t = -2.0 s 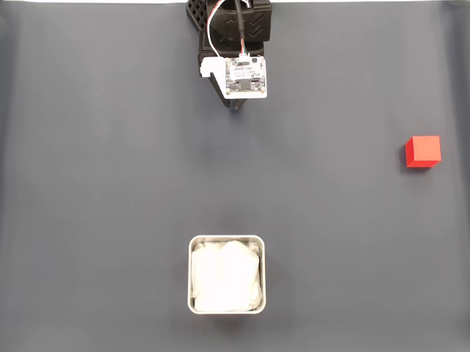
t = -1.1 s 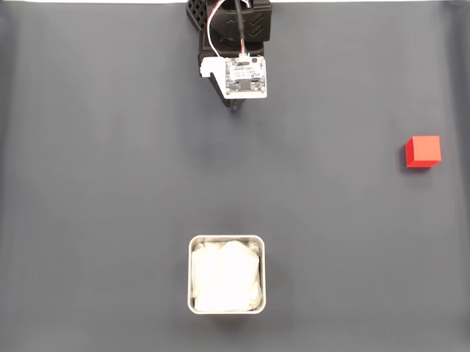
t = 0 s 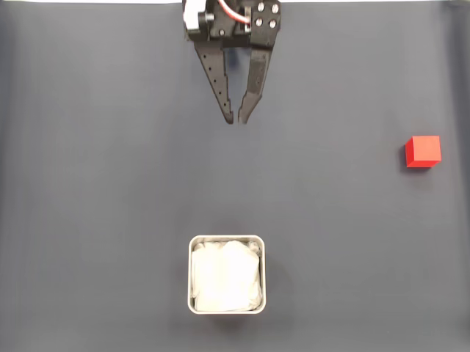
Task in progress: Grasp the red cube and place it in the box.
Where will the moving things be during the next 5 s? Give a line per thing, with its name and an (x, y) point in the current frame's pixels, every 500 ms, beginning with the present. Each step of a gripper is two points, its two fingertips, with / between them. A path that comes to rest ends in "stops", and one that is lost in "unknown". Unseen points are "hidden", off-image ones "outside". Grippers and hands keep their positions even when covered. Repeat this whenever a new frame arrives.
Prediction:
black robot gripper: (231, 123)/(242, 123) (230, 130)/(241, 131) (281, 128)/(292, 127) (345, 115)/(355, 111) (394, 93)/(402, 87) (419, 84)/(430, 70) (423, 102)/(443, 74) (419, 131)/(446, 93) (419, 150)/(447, 105) (419, 161)/(446, 115) (418, 163)/(445, 118)

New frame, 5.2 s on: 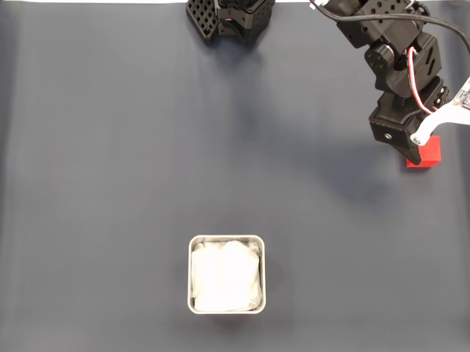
black robot gripper: (417, 164)/(444, 118) (422, 166)/(448, 121) (427, 170)/(452, 126) (424, 170)/(449, 127) (426, 166)/(451, 123) (421, 160)/(446, 118) (416, 157)/(441, 116) (414, 155)/(438, 116) (415, 155)/(436, 121) (413, 155)/(429, 133) (413, 155)/(429, 133)

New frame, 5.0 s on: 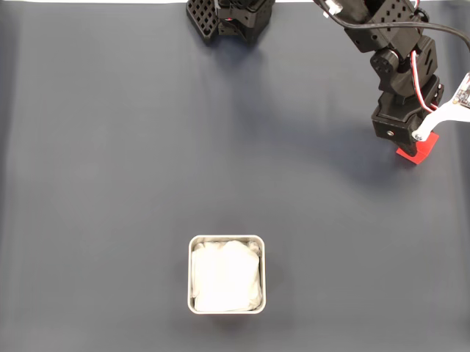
red cube: (418, 146) (416, 145) (424, 142) (413, 157) (366, 188) (319, 219) (284, 241) (258, 256) (235, 269) (229, 274) (226, 278)
black robot gripper: (413, 155)/(429, 133) (412, 155)/(428, 133) (418, 153)/(438, 128) (402, 168)/(430, 143) (351, 196)/(386, 180) (301, 224)/(342, 218) (265, 243)/(308, 243) (238, 258)/(280, 261) (215, 270)/(257, 276) (209, 275)/(251, 281) (206, 277)/(256, 281)

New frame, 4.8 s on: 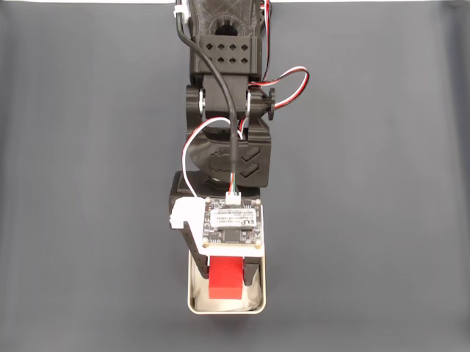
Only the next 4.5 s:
red cube: (225, 277) (227, 280) (229, 283) stops
black robot gripper: (206, 278)/(248, 285) (206, 276)/(269, 275) (207, 274)/(291, 265) (208, 272)/(312, 255) (208, 273)/(313, 256) (211, 265)/(304, 250) (225, 219)/(250, 218) (227, 152)/(236, 154) (226, 113)/(232, 115) (226, 106)/(231, 109)

